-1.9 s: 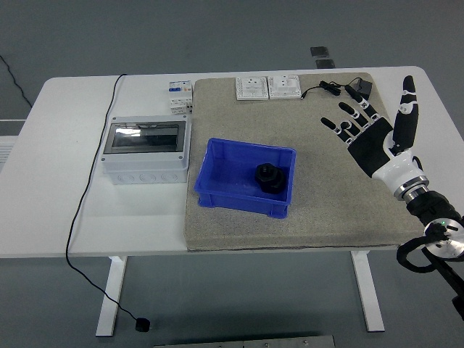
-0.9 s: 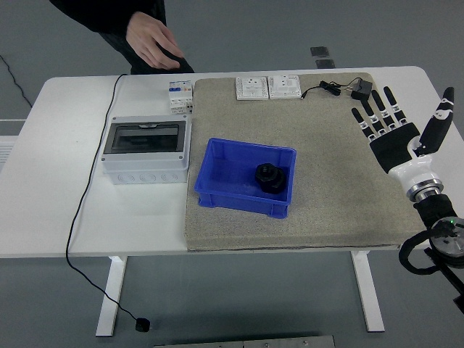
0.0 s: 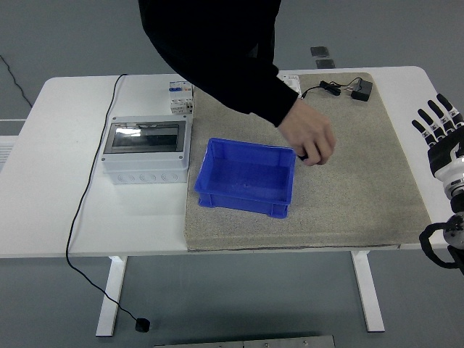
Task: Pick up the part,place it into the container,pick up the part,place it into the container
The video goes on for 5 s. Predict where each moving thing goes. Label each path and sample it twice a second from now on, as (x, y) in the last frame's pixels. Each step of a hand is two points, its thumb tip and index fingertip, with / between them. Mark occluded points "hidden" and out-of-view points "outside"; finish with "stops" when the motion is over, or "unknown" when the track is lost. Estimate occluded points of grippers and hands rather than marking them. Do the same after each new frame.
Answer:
large black hex nut: (308, 149) (357, 149) stops
small black hex nut: hidden (357, 141) (355, 185) stops
black and white robot hand: (463, 93)/(439, 95) (463, 96)/(434, 101) (463, 88)/(439, 88) (463, 90)/(454, 87) (463, 87)/(458, 83) (463, 87)/(463, 83) (463, 90)/(462, 88) (463, 94)/(447, 97) (463, 92)/(444, 96) (458, 82)/(429, 91) (401, 78)/(388, 80)
human hand on the left: (323, 144)/(333, 150) (370, 138)/(376, 148) (359, 145)/(372, 159) (185, 10)/(183, 19) (172, 31)/(167, 39) outside outside outside outside outside outside

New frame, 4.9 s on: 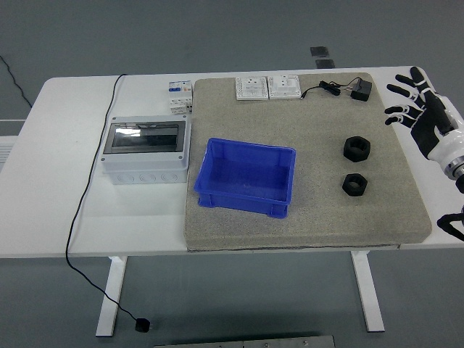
black and white robot hand: (414, 68)/(397, 77) (351, 120)/(352, 94) (379, 89)/(393, 76) (376, 112)/(393, 85) (370, 127)/(382, 87) (368, 144)/(375, 102) (364, 148)/(371, 107) (368, 143)/(382, 102) (366, 145)/(380, 105) (358, 152)/(367, 113) (355, 158)/(361, 121)

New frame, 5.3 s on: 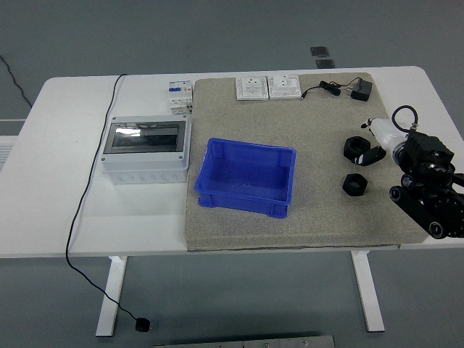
large black hex nut: (357, 149) (356, 149) (355, 144) (338, 133) (256, 156) (244, 165) (237, 170) (223, 175) stops
small black hex nut: (355, 185) (355, 185) (355, 185) (355, 185) hidden hidden hidden (355, 185) (355, 185) (353, 182) (316, 159)
black and white robot hand: (354, 161)/(362, 126) (349, 162)/(357, 132) (351, 158)/(354, 130) (335, 149)/(336, 118) (261, 173)/(249, 138) (252, 181)/(238, 148) (273, 169)/(261, 137) (308, 165)/(303, 131) (342, 192)/(342, 158) (350, 197)/(349, 167) (316, 175)/(312, 146)

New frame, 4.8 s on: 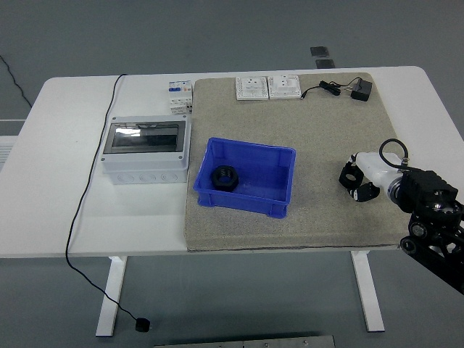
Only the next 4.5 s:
small black hex nut: (351, 178) (265, 132) (246, 163) (244, 172) (249, 189) stops
black and white robot hand: (351, 192)/(347, 165) (265, 149)/(261, 118) (250, 180)/(241, 149) (253, 184)/(239, 150) (297, 138)/(305, 107) (371, 140)/(362, 115) (392, 134)/(376, 116) (397, 130)/(378, 112) stops

